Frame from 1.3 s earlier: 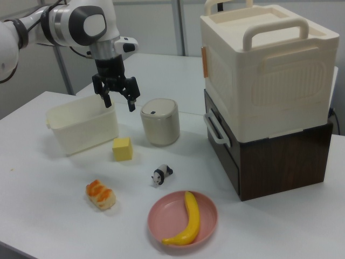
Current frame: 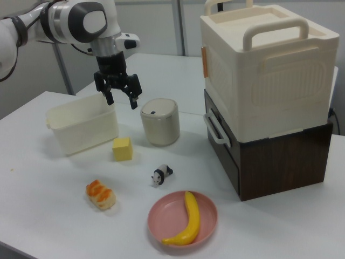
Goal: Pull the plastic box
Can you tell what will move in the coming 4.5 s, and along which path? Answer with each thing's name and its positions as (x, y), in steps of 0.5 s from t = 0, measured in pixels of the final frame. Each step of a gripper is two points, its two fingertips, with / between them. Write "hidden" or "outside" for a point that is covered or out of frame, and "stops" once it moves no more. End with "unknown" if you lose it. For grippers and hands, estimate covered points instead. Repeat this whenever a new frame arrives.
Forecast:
white plastic box: (84, 124) (84, 124) (84, 124) (84, 124) (84, 124) (84, 124) (84, 125) (86, 127) (88, 130) (88, 130)
gripper: (135, 108)/(113, 105) (135, 106)/(114, 103) (123, 100)/(101, 97) (107, 96)/(83, 97) (102, 104)/(78, 108) (94, 111)/(71, 116) (96, 118)/(74, 126) (101, 129)/(78, 136) (103, 123)/(79, 130) (108, 97)/(84, 98)

